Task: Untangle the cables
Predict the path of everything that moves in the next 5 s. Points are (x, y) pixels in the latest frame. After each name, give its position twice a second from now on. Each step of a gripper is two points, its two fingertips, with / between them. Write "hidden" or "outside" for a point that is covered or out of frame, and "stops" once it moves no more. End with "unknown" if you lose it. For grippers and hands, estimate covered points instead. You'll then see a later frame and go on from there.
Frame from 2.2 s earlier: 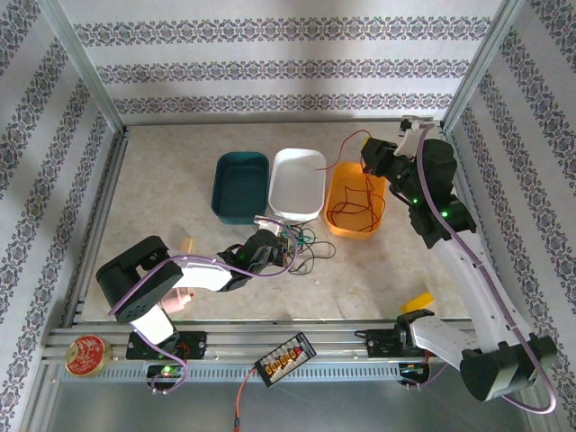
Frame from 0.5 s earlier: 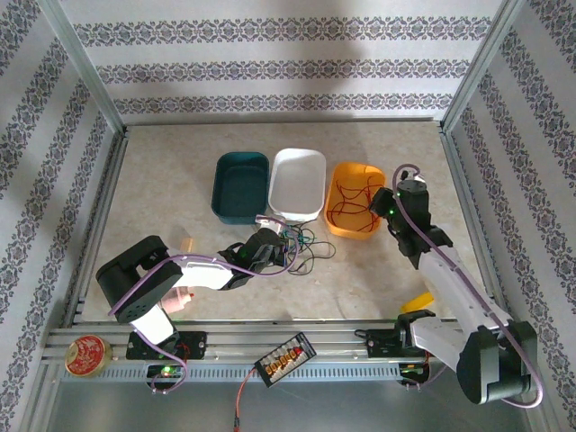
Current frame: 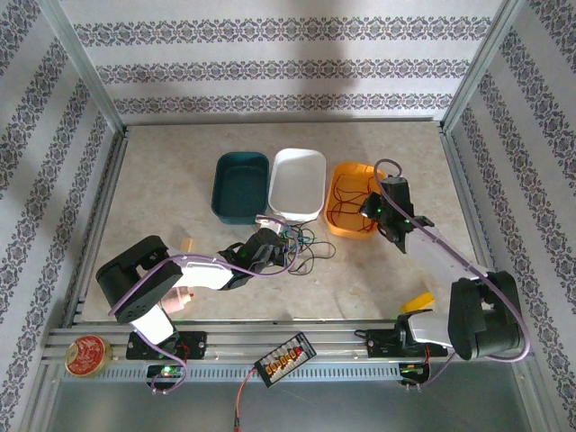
black cable: (306, 250) (306, 250) (306, 250) (306, 250) (306, 250) (306, 250) (310, 243) (332, 208) (351, 168) (343, 147) (319, 160)
robot's right gripper: (369, 202)/(369, 202) (357, 206)/(357, 206) (352, 212)/(353, 212) (354, 184)/(375, 196) (332, 199)/(352, 203) (306, 254)/(320, 252) (316, 249)/(316, 249) (356, 200)/(356, 200) (384, 151)/(384, 151) (350, 128)/(350, 128) (331, 143)/(331, 143)

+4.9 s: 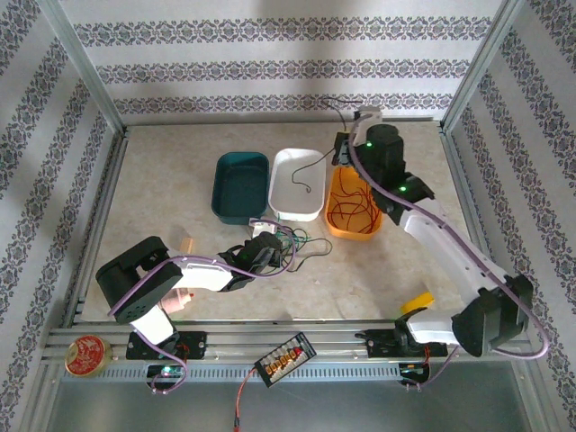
black cable: (327, 151) (301, 180) (295, 187) stops
black cable: (304, 250) (304, 250) (304, 250) (304, 250) (304, 250) (304, 250) (305, 248) (305, 244) (306, 241) (325, 212) (338, 165)
robot's right gripper: (339, 134)/(339, 134) (320, 178)/(320, 178) (304, 189)/(310, 188) (307, 181)/(326, 180) (318, 248)/(335, 246) (321, 257)/(338, 254) (322, 256)/(338, 253) (320, 244)/(336, 241) (326, 242)/(326, 242) (348, 195)/(348, 195) (381, 155)/(381, 155)

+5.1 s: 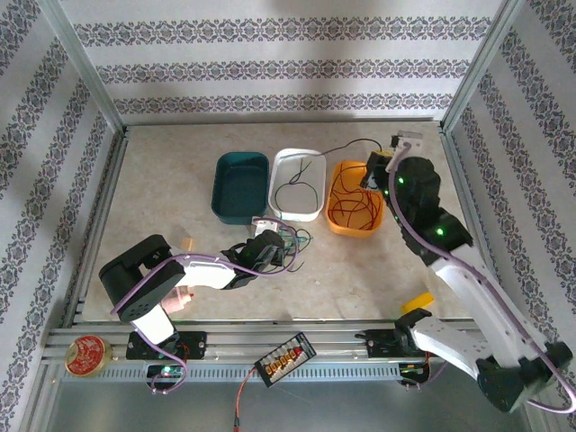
black cable: (340, 155) (316, 173) (311, 178) (306, 182) (302, 186) stops
black cable: (290, 245) (290, 245) (290, 245) (290, 245) (290, 245) (290, 245) (291, 245) (295, 244) (299, 243) (316, 232) (346, 217)
robot's right gripper: (375, 153)/(375, 153) (339, 160)/(339, 160) (308, 182)/(308, 182) (304, 187)/(308, 186) (312, 181)/(328, 178) (304, 244)/(318, 240) (303, 241)/(313, 238) (306, 238)/(314, 236) (316, 224)/(316, 224) (353, 195)/(353, 195) (411, 179)/(411, 179)

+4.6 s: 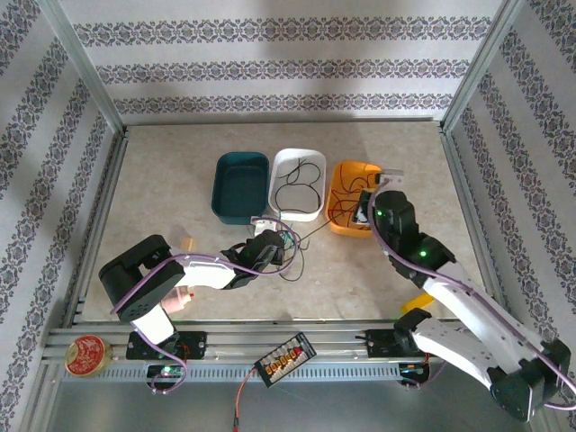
black cable: (320, 229) (353, 214) (400, 197) (395, 156) (361, 125) (333, 112) (311, 101) (312, 160) (301, 179) (298, 184) (295, 186)
black cable: (284, 257) (281, 259) (274, 266) (271, 270) stops
green cable: (286, 239) (285, 241) (287, 249) (289, 253) stops
green cable: (283, 239) (281, 240) (280, 247) stops
robot's left gripper: (276, 240)/(277, 240) (274, 240)/(276, 240) (262, 243)/(268, 243) (254, 244)/(265, 244) stops
robot's right gripper: (366, 191)/(366, 191) (426, 174)/(426, 174) (468, 161)/(468, 161) (448, 114)/(448, 114) (379, 54)/(379, 54) (341, 45)/(341, 45) (354, 14)/(354, 14) (327, 95)/(327, 95) (311, 150)/(311, 150) (298, 186)/(300, 186) (304, 169)/(320, 168)

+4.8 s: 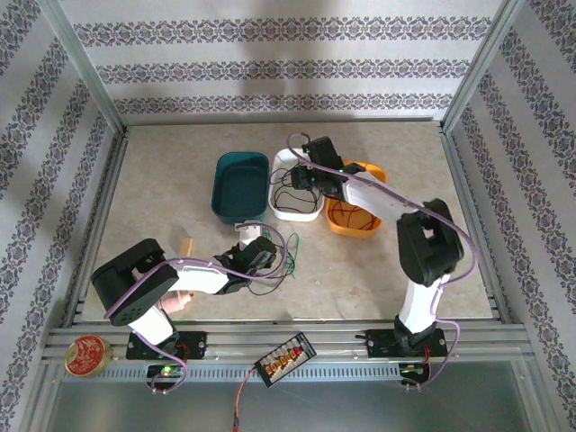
black cable: (271, 270) (271, 270) (271, 270) (281, 259) (291, 249) (289, 250) (284, 259) (292, 240) (310, 189) (309, 172) (300, 184)
green cable: (289, 253) (288, 253) (287, 254) (296, 243) (304, 232) (302, 231) (297, 237) (297, 244) (302, 242) stops
green cable: (281, 250) (281, 250) (281, 250) (291, 242) (301, 235) (299, 235) (293, 241) (287, 245) (281, 243) (276, 242) (276, 242)
robot's left gripper: (252, 243)/(265, 243) (248, 241)/(261, 241) (244, 239)/(257, 238) (251, 243)/(266, 242) (262, 243)/(278, 244) (274, 237)/(294, 243) (290, 235)/(302, 239) (291, 234)/(291, 234) (264, 230)/(270, 230) (246, 230)/(256, 229) (246, 233)/(258, 231)
robot's right gripper: (297, 178)/(312, 176) (299, 206)/(313, 203) (291, 261)/(297, 258) (292, 259)/(292, 259) (309, 233)/(309, 233) (308, 231)/(308, 231) (304, 236)/(304, 236) (303, 238)/(303, 238) (326, 194)/(326, 194) (327, 152)/(327, 152) (310, 164)/(322, 167)

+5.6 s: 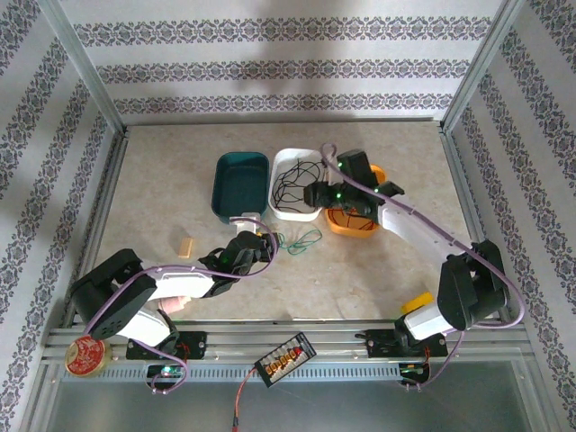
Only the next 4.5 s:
green cable: (301, 242) (301, 242) (301, 242) (303, 241) (301, 235) (298, 230) (295, 224) (292, 217) (283, 215) (266, 198)
green cable: (278, 241) (278, 241) (278, 241) (284, 239) (284, 233) (284, 228) (284, 223) (280, 228) (278, 235) (272, 239)
robot's left gripper: (260, 234)/(274, 234) (261, 234)/(275, 234) (261, 234)/(275, 235) (263, 234)/(277, 235) (272, 235)/(288, 238) (278, 224)/(288, 225) (285, 220)/(294, 222) (290, 220)/(290, 220) (281, 224)/(281, 224) (272, 217)/(272, 217)
robot's right gripper: (306, 195)/(320, 194) (304, 240)/(317, 238) (304, 243)/(316, 243) (307, 237)/(307, 237) (310, 223)/(310, 223) (303, 221)/(303, 221) (301, 220)/(301, 220) (304, 215)/(304, 215) (327, 207)/(327, 207) (349, 201)/(349, 201)

